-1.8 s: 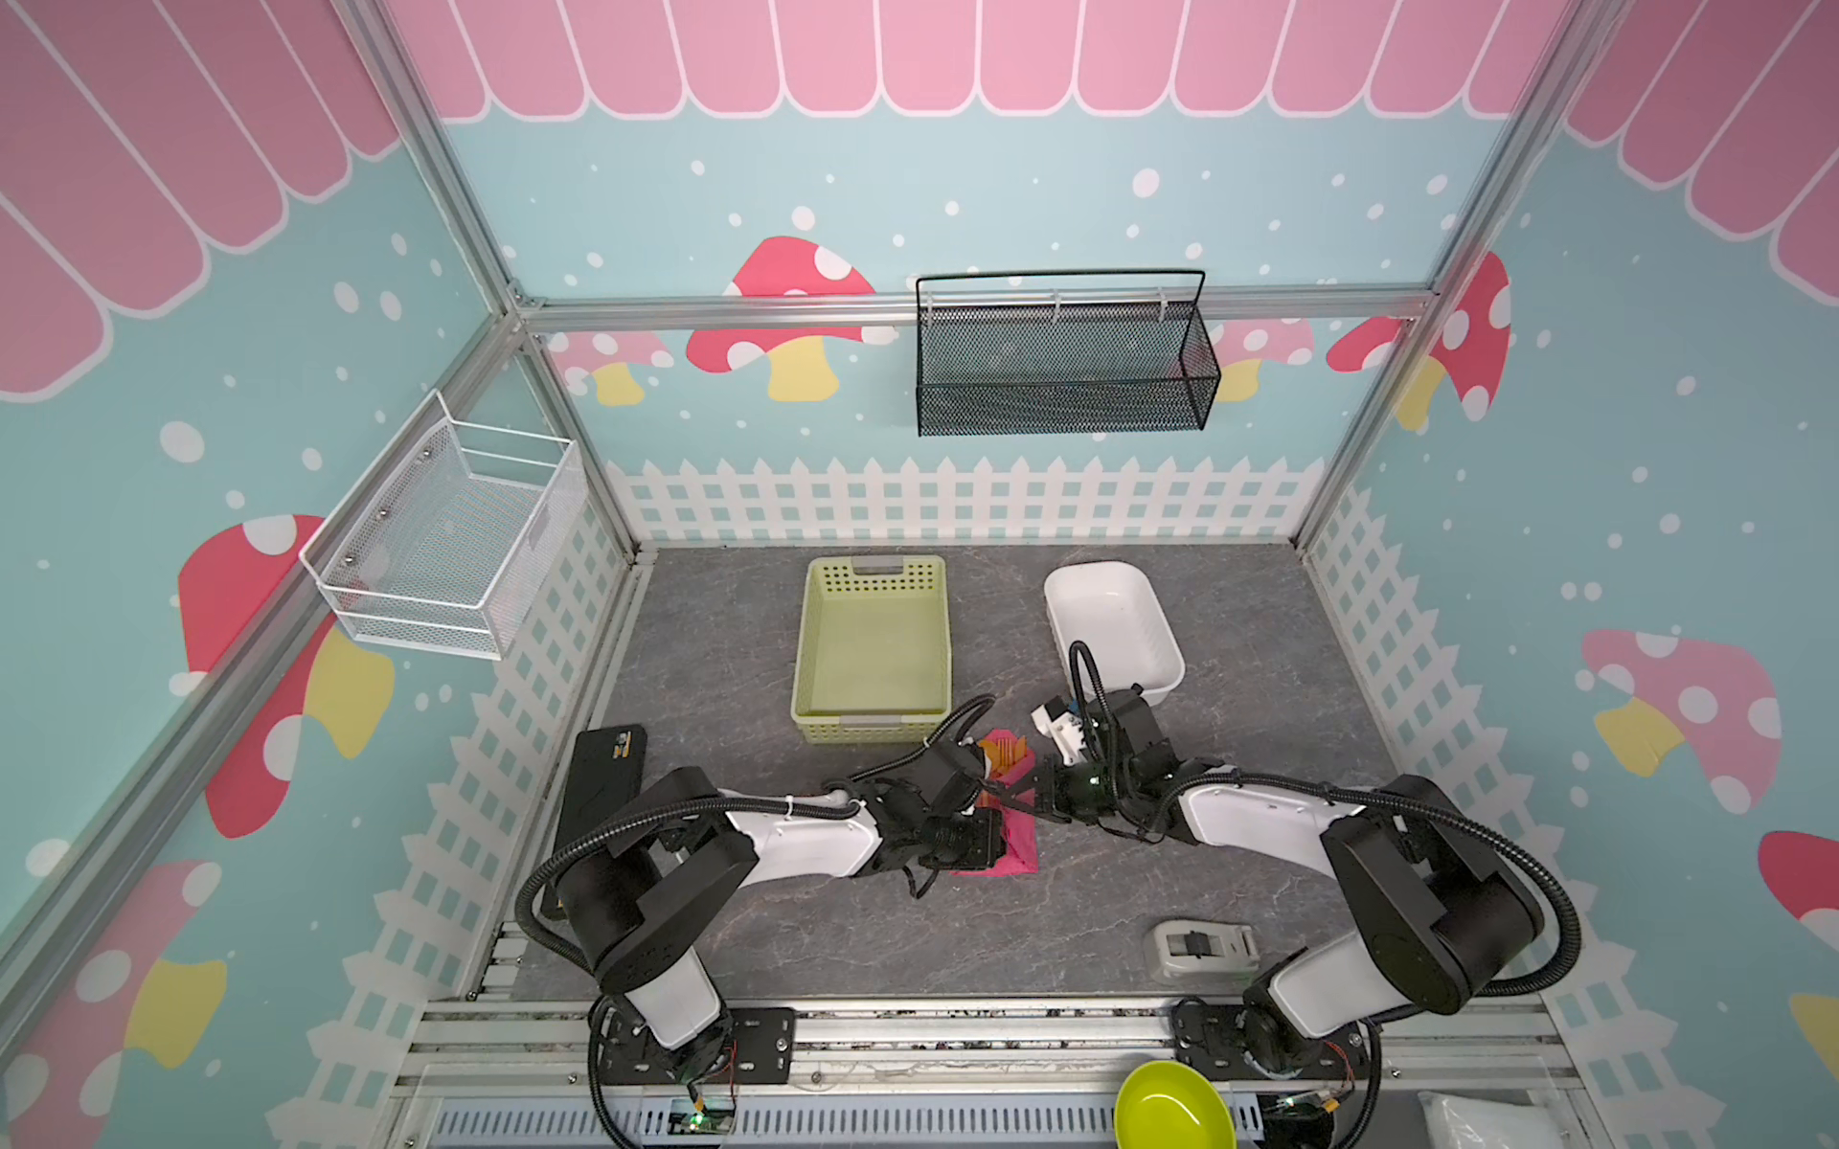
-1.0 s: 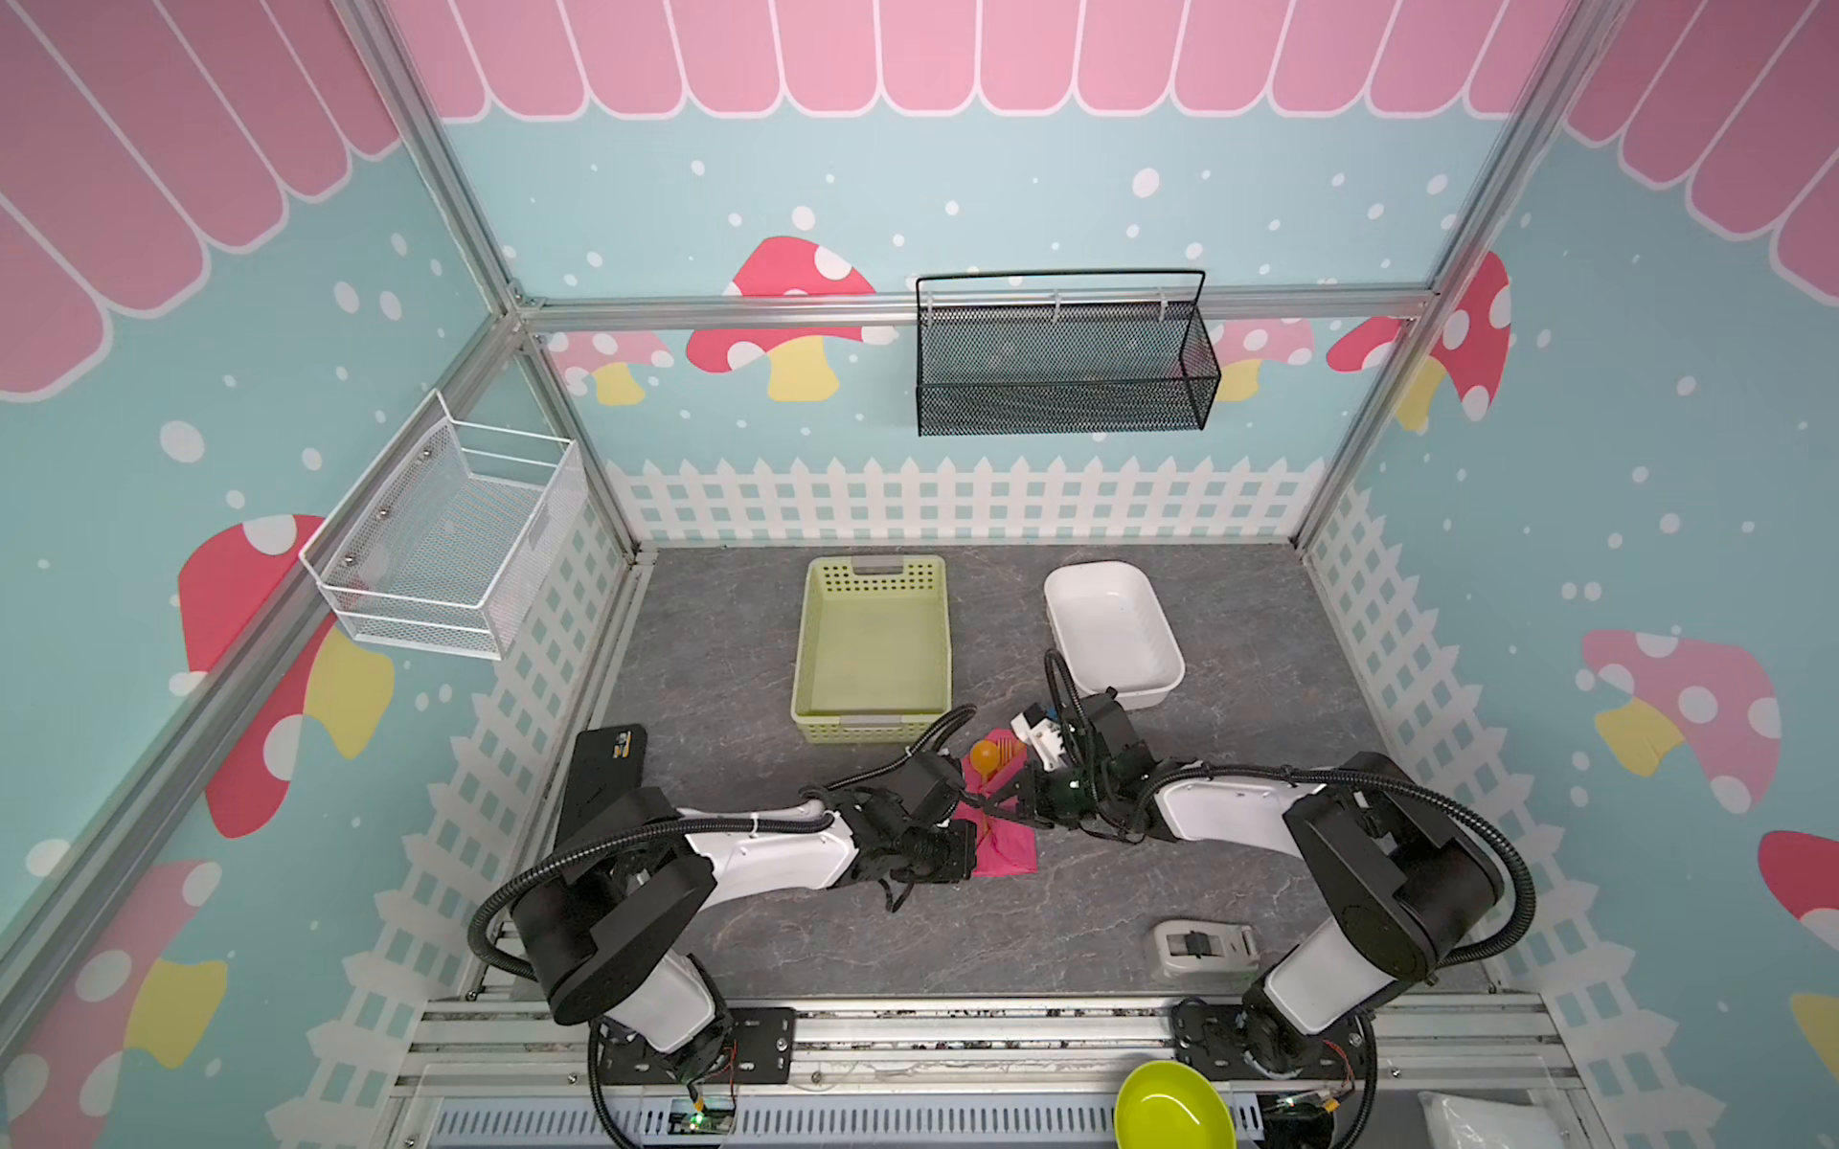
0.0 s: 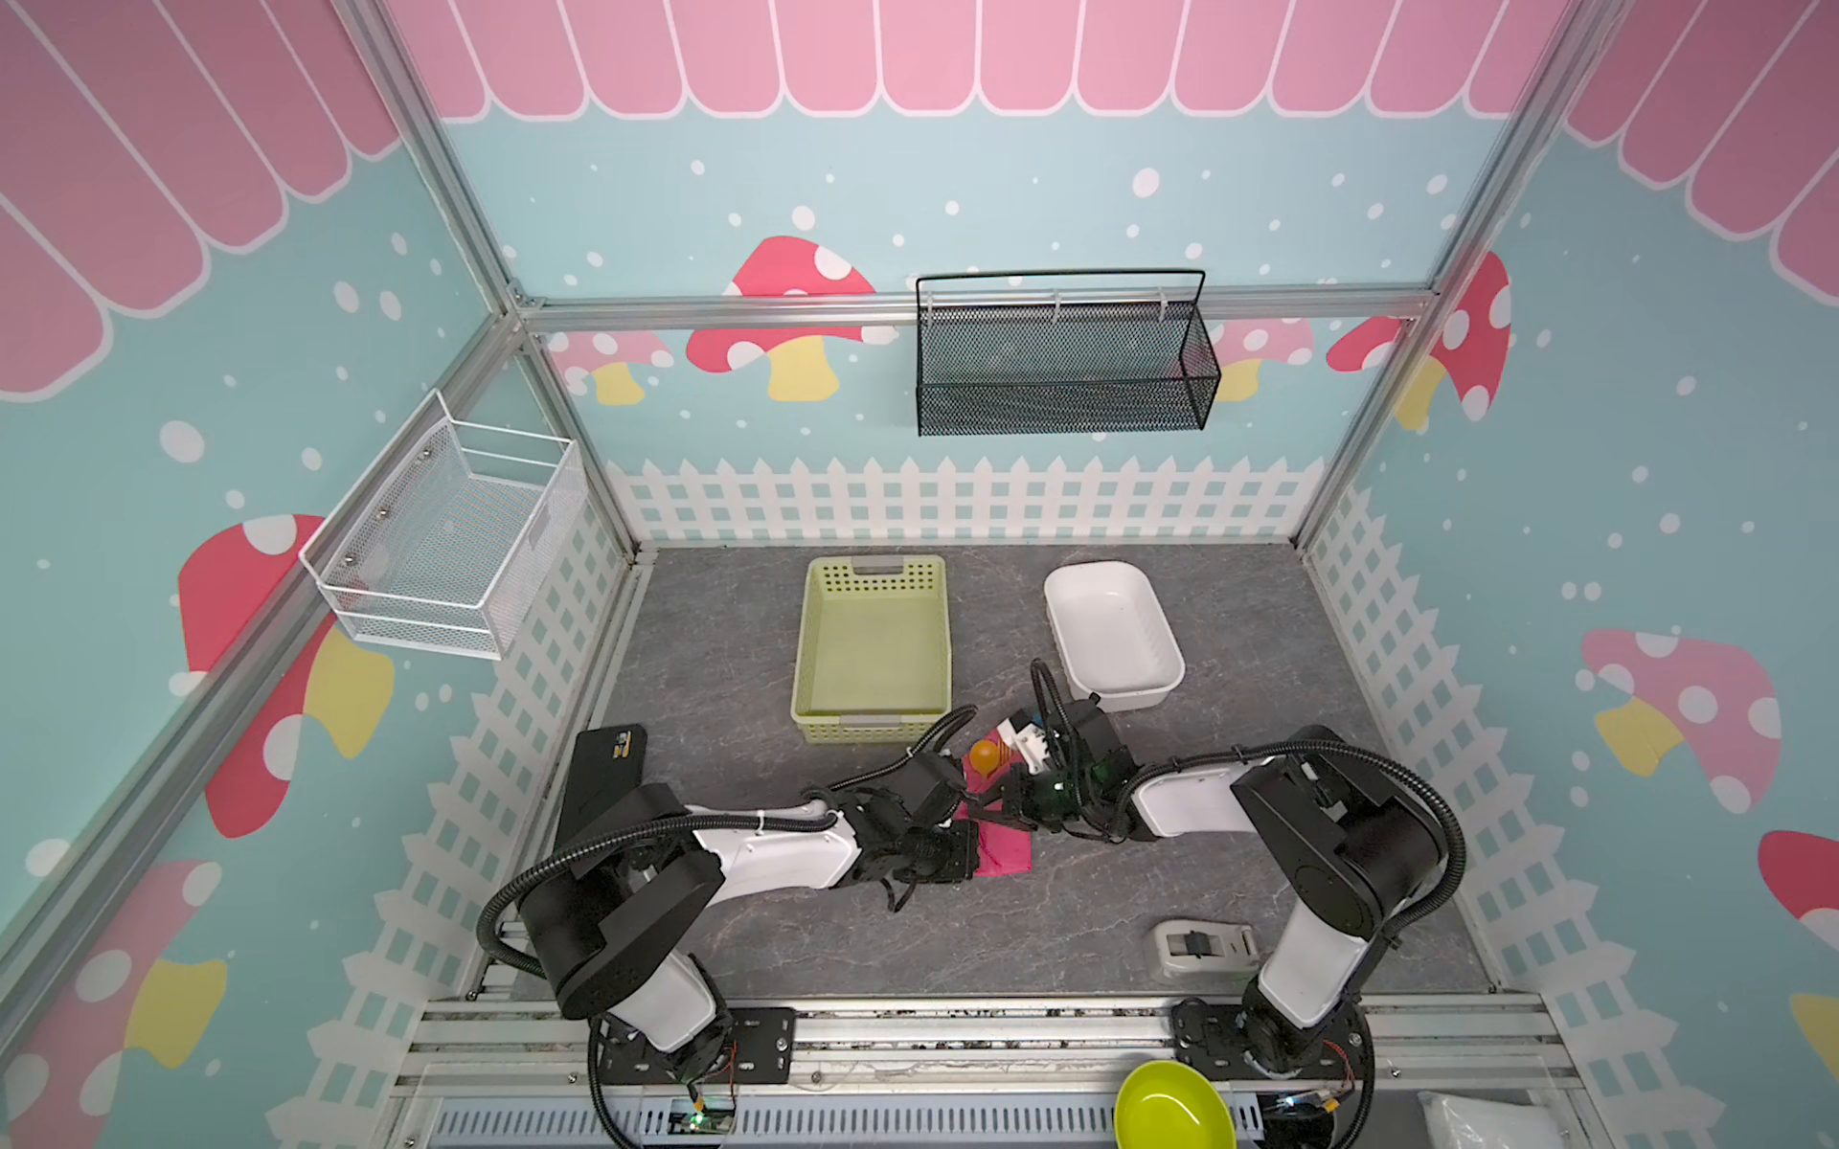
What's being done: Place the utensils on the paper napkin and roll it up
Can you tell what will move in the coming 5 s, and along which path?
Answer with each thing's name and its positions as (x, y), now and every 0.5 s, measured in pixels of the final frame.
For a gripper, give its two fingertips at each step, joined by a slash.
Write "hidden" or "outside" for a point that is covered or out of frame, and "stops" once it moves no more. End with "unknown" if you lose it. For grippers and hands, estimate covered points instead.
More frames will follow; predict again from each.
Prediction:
robot's left gripper: (976, 863)/(976, 863) (976, 864)/(977, 864) (940, 831)/(943, 830) (937, 822)/(946, 820) (962, 809)/(963, 809) (964, 818)/(964, 818) (964, 818)/(964, 817) (964, 817)/(964, 817) (964, 816)/(965, 816) (987, 809)/(987, 809) (993, 809)/(993, 808)

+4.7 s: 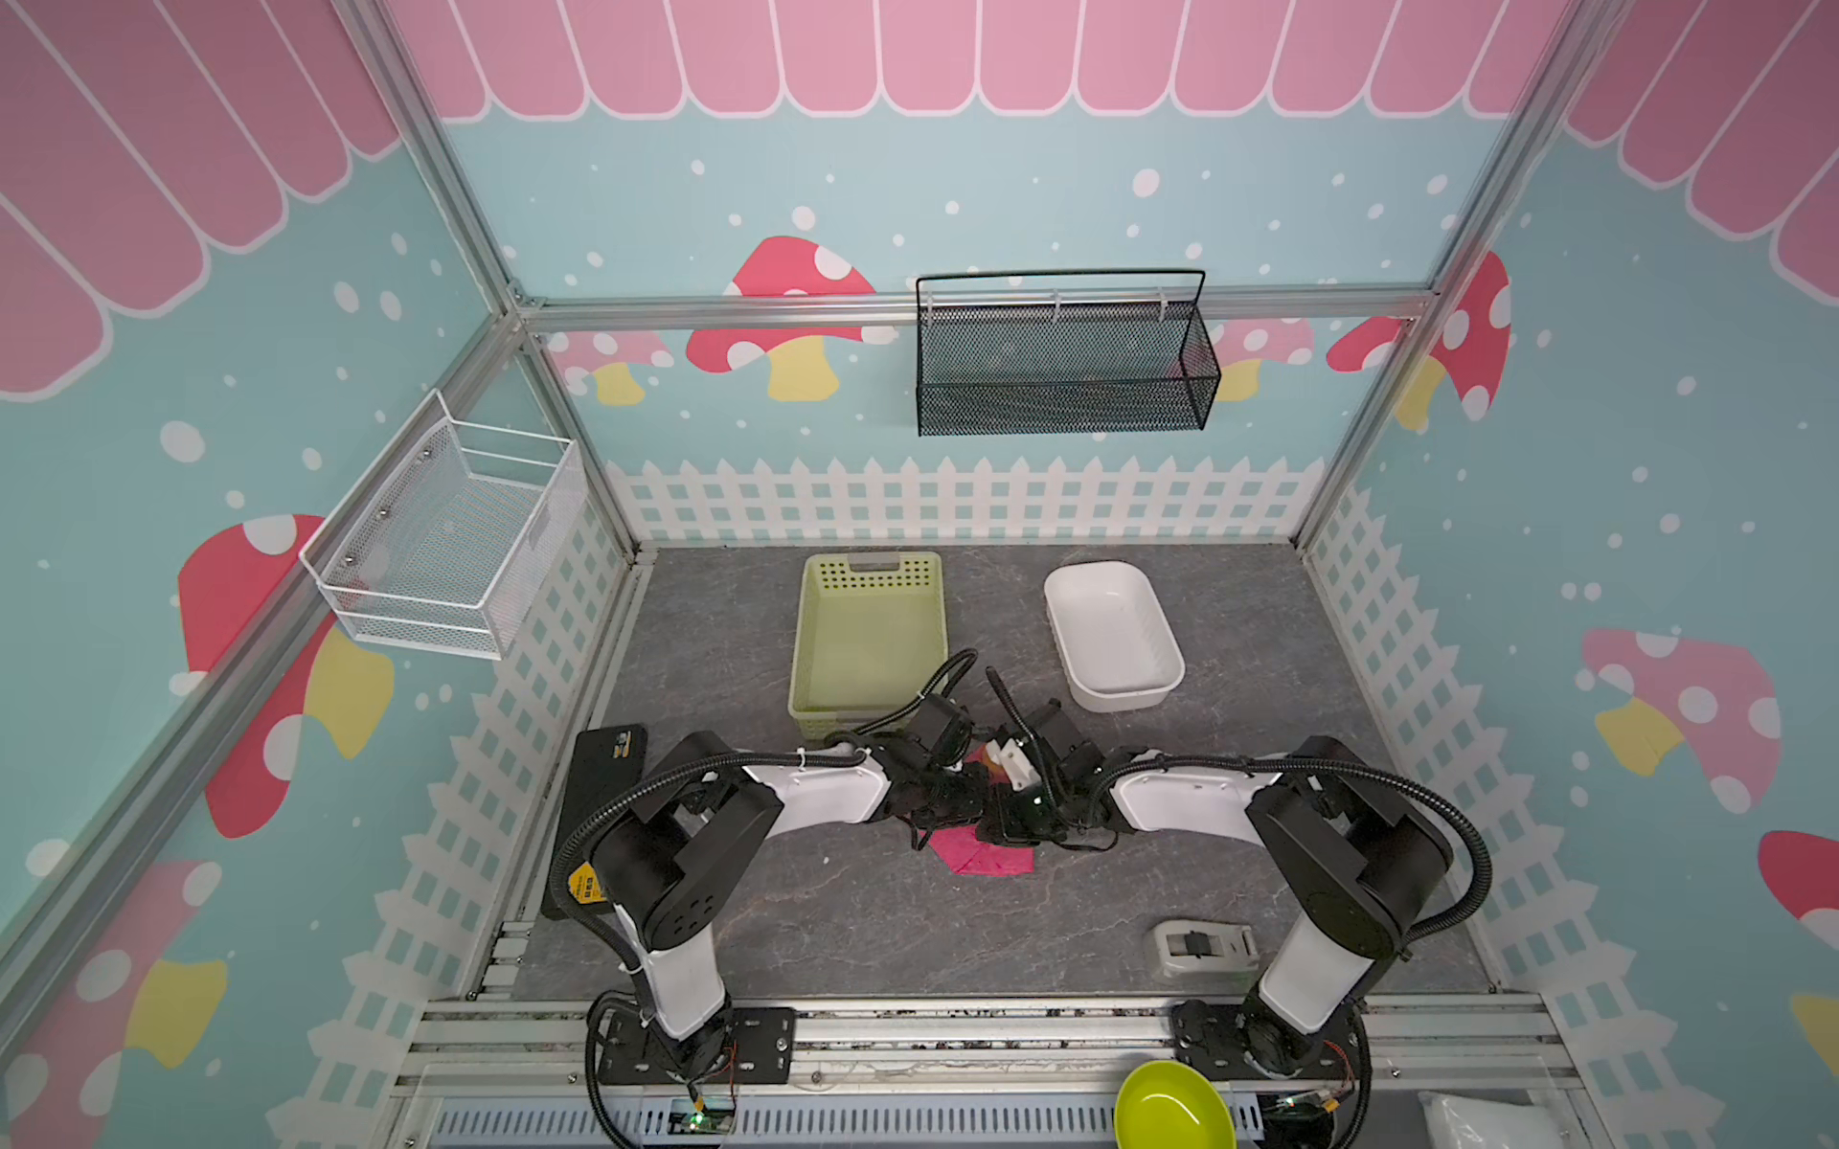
robot's left gripper: (987, 811)/(988, 811) (994, 809)/(994, 808) (986, 815)/(987, 815) (986, 816)/(986, 816) (985, 821)/(986, 820) (997, 839)/(998, 839) (982, 845)/(983, 845) (919, 831)/(938, 824) (941, 839)/(960, 827) (959, 855)/(976, 841) (934, 831)/(949, 823)
robot's right gripper: (979, 834)/(980, 834) (995, 815)/(996, 815) (991, 781)/(992, 781) (991, 793)/(992, 793) (991, 794)/(992, 794) (991, 795)/(992, 795) (997, 803)/(998, 803) stops

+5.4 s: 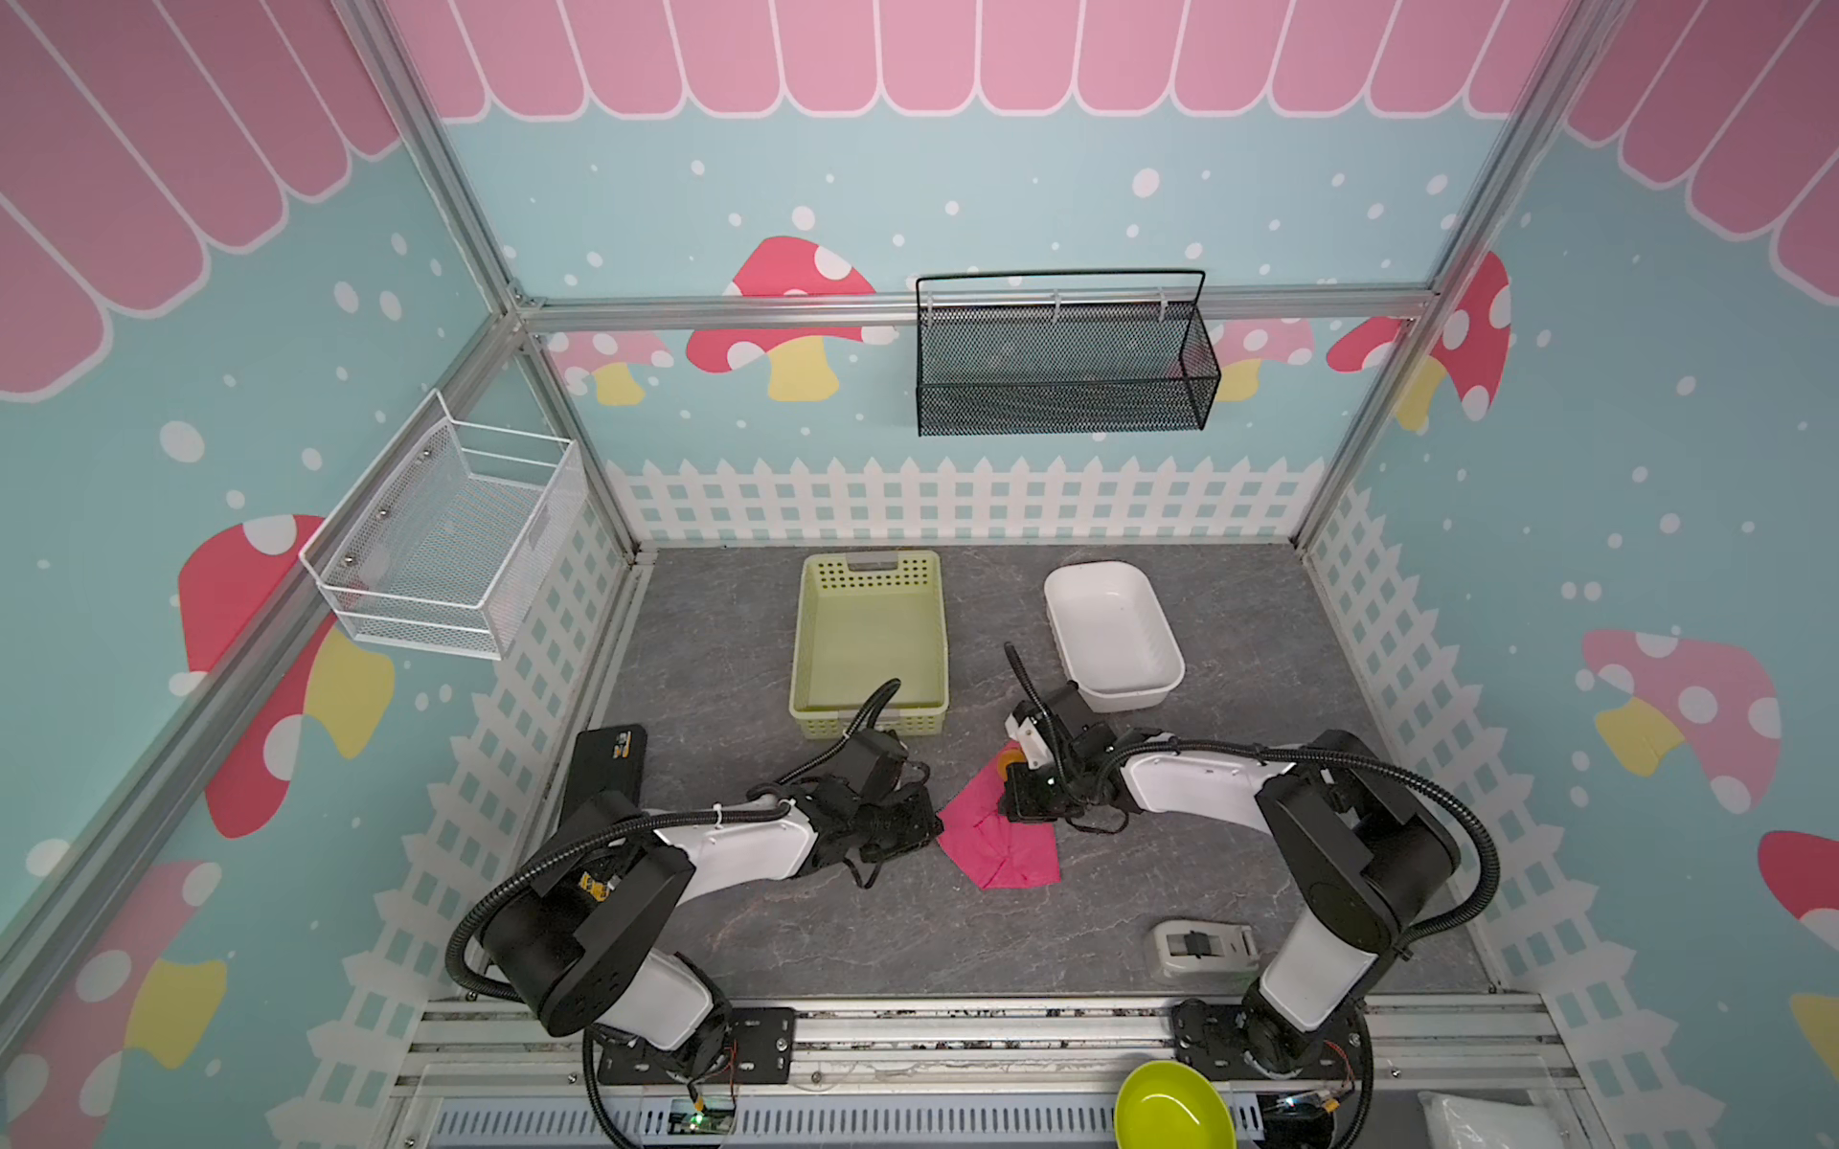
robot's left gripper: (938, 829)/(941, 828) (975, 814)/(976, 814) (1001, 833)/(1002, 833) (1003, 841)/(1003, 841) (1002, 841)/(1003, 841) (1002, 841)/(1002, 841) (1002, 840)/(1003, 840) (1020, 809)/(1021, 809) (1043, 808)/(1043, 808) (1059, 809)/(1059, 809) (1062, 811)/(1062, 811)
robot's right gripper: (1001, 808)/(1002, 808) (1001, 808)/(1002, 808) (1001, 808)/(1002, 808) (1009, 807)/(1011, 807) (1041, 868)/(1042, 868) stops

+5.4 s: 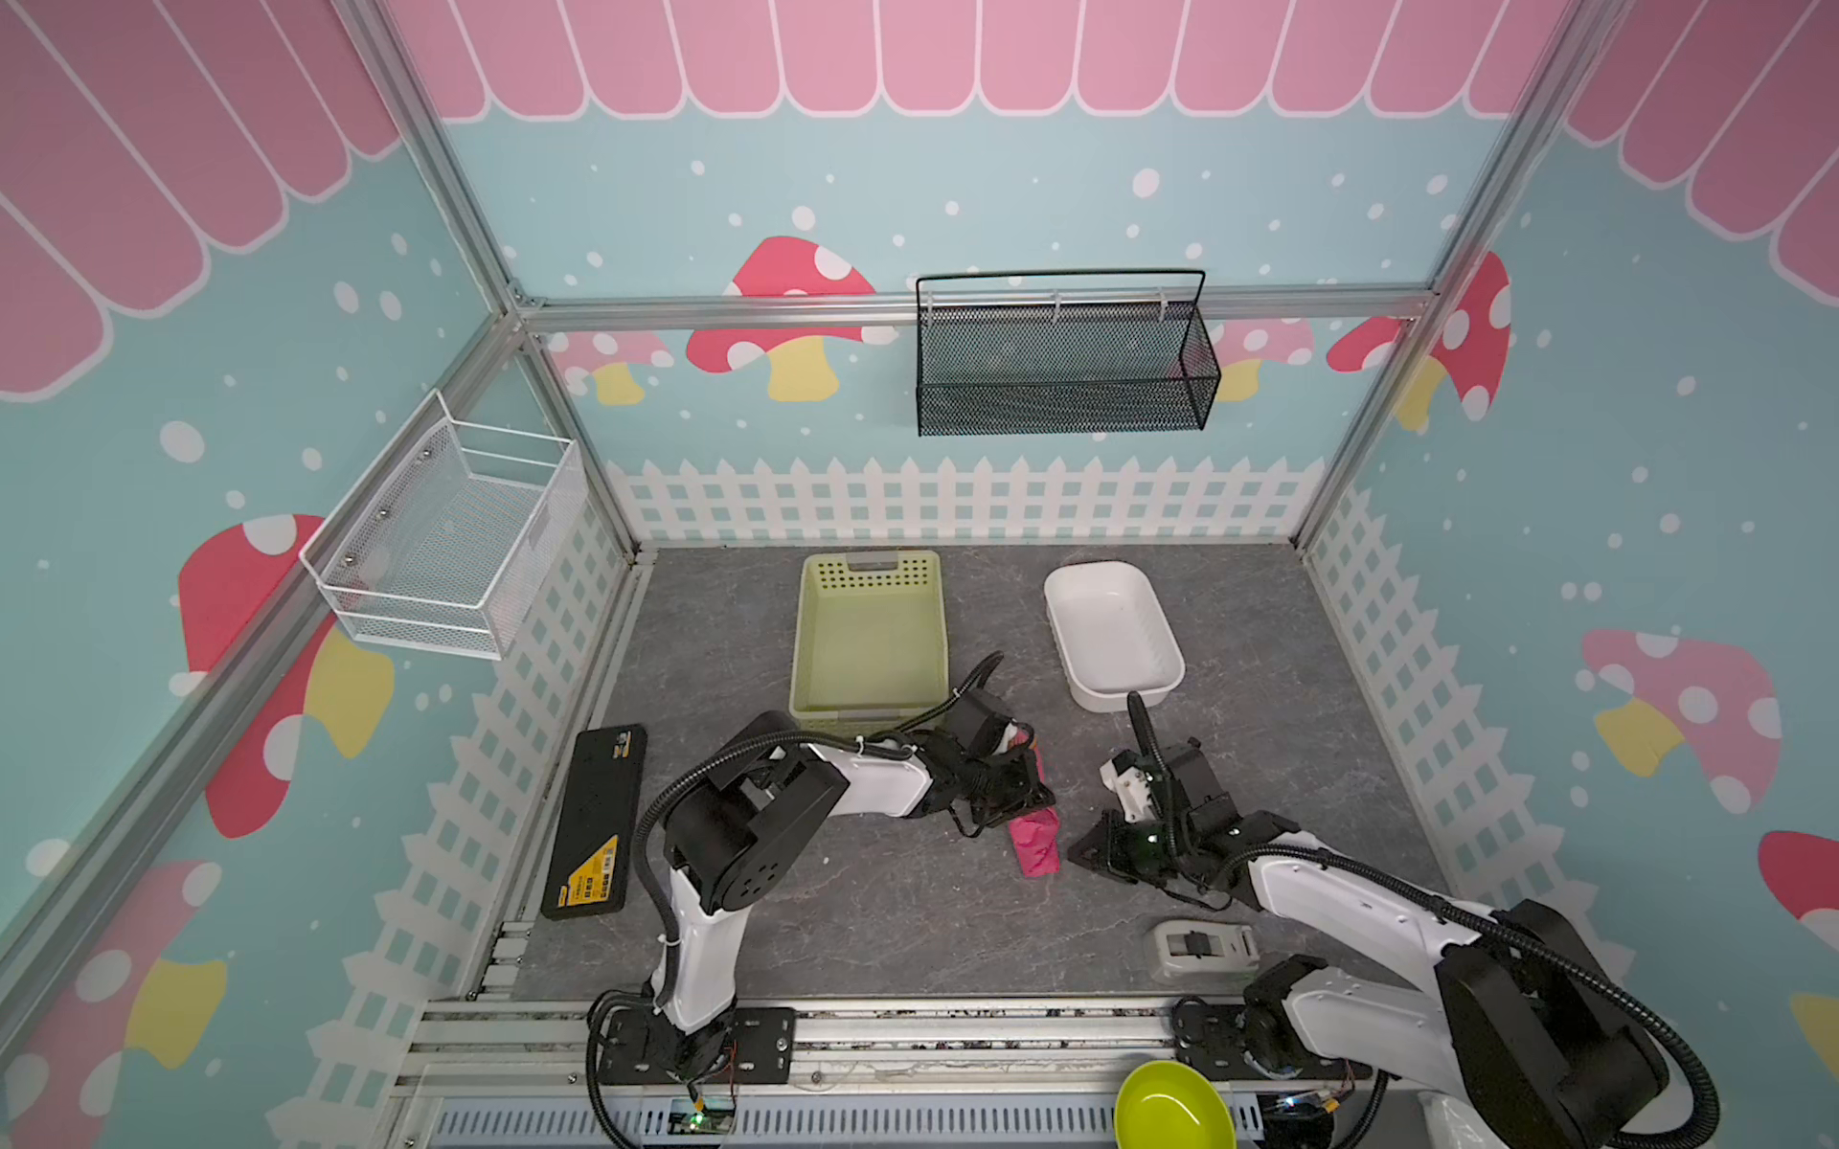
robot's left gripper: (1052, 801)/(1052, 801) (1051, 799)/(1051, 799) (1056, 796)/(1056, 796) (1076, 790)/(1076, 790) (1086, 803)/(1086, 803) (1086, 802)/(1086, 802) (1087, 801)/(1088, 801) (1088, 800)/(1088, 800) (1088, 800)/(1089, 800) (1078, 798)/(1091, 792) (1054, 751)/(1073, 749)

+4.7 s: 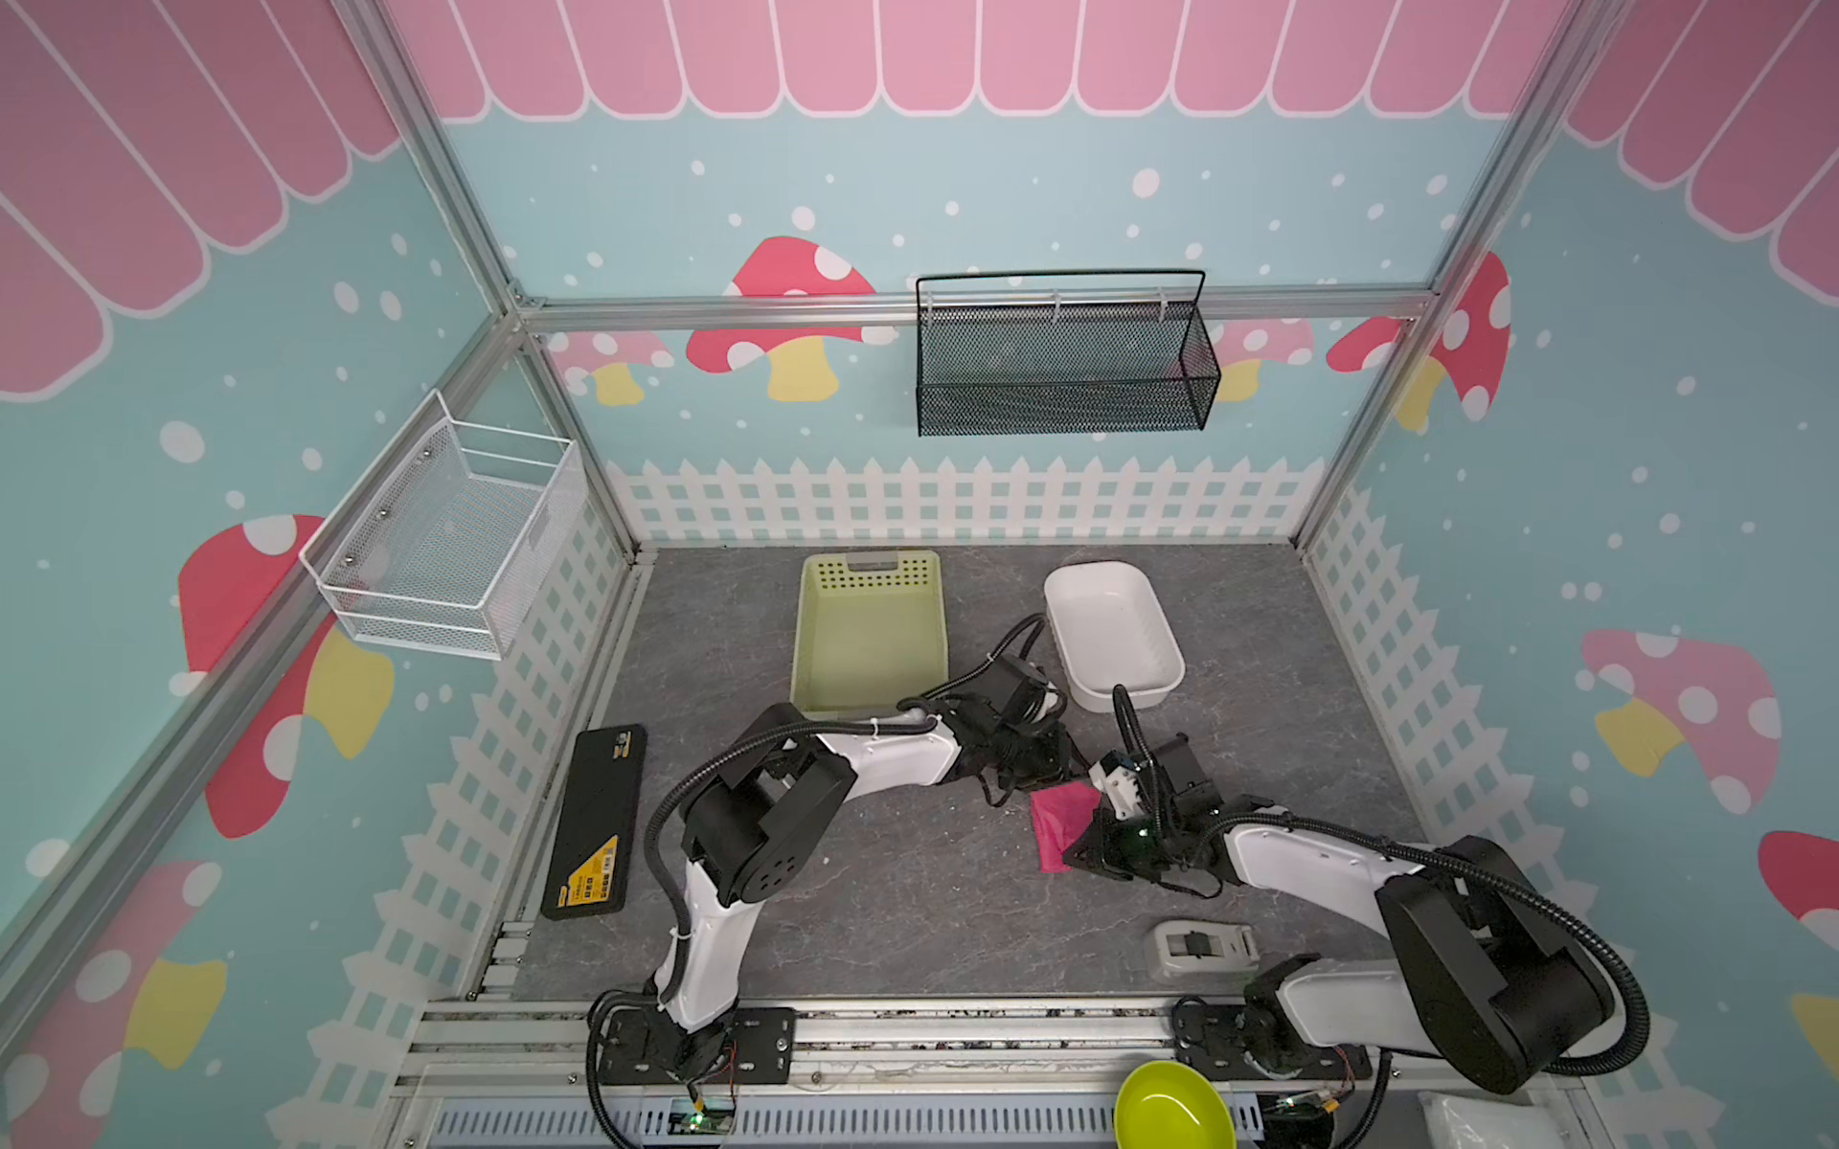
robot's left gripper: (1074, 777)/(1091, 772) (1041, 761)/(1057, 760) (1033, 783)/(1042, 782) (1036, 793)/(1042, 792) (1056, 789)/(1061, 789) (1068, 801)/(1071, 801) stops

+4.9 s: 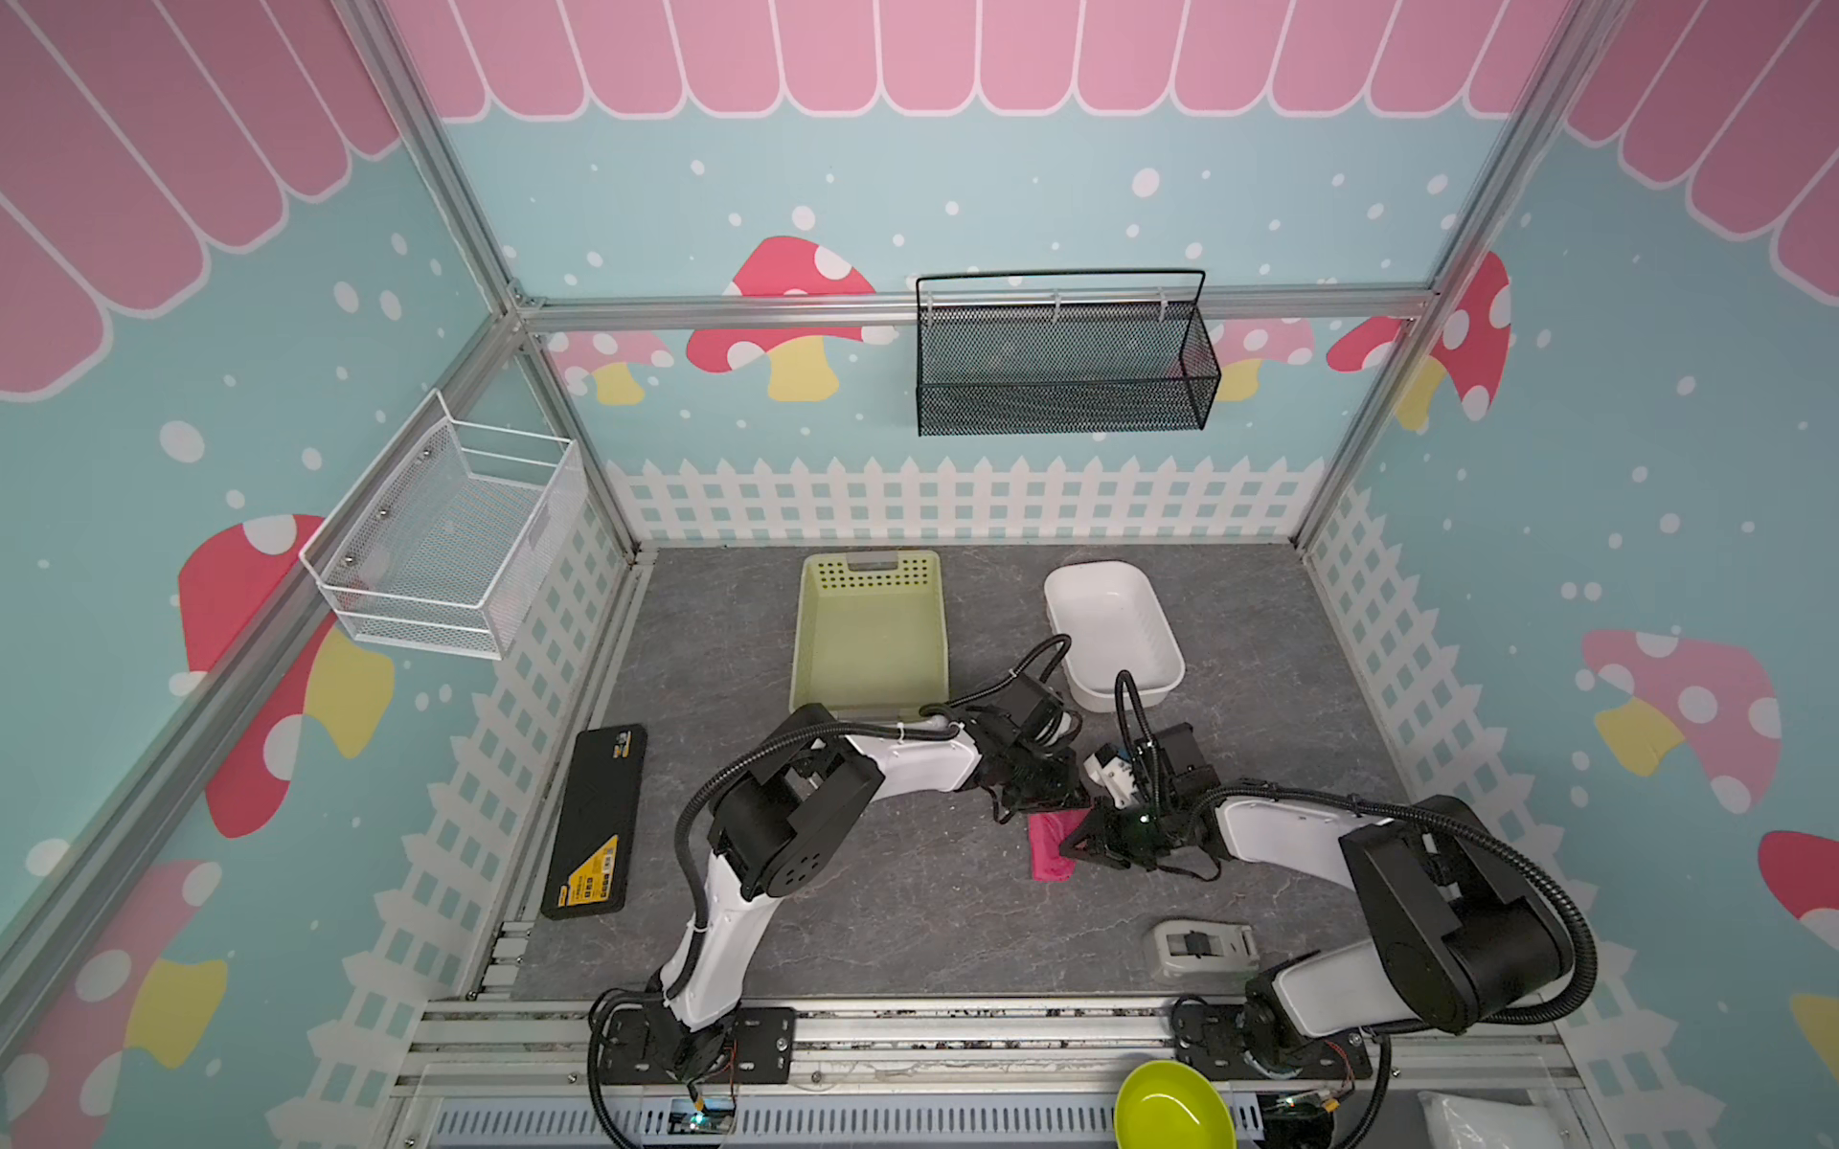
robot's left gripper: (1075, 805)/(1087, 803) (1055, 771)/(1071, 770) (1042, 796)/(1055, 795) (1034, 816)/(1039, 816) (1034, 816)/(1039, 816) (1037, 816)/(1041, 816) (1037, 816)/(1042, 816) (1014, 790)/(1028, 789) (1004, 818)/(1024, 816) stops
robot's right gripper: (1062, 851)/(1062, 851) (1061, 850)/(1061, 851) (1062, 851)/(1062, 851) (1062, 859)/(1062, 859) (1059, 819)/(1063, 821) (1050, 808)/(1056, 810) (1050, 811)/(1051, 812) (1049, 816)/(1050, 816) (1050, 824)/(1051, 825) (1051, 827)/(1055, 829) (1034, 844)/(1052, 851)

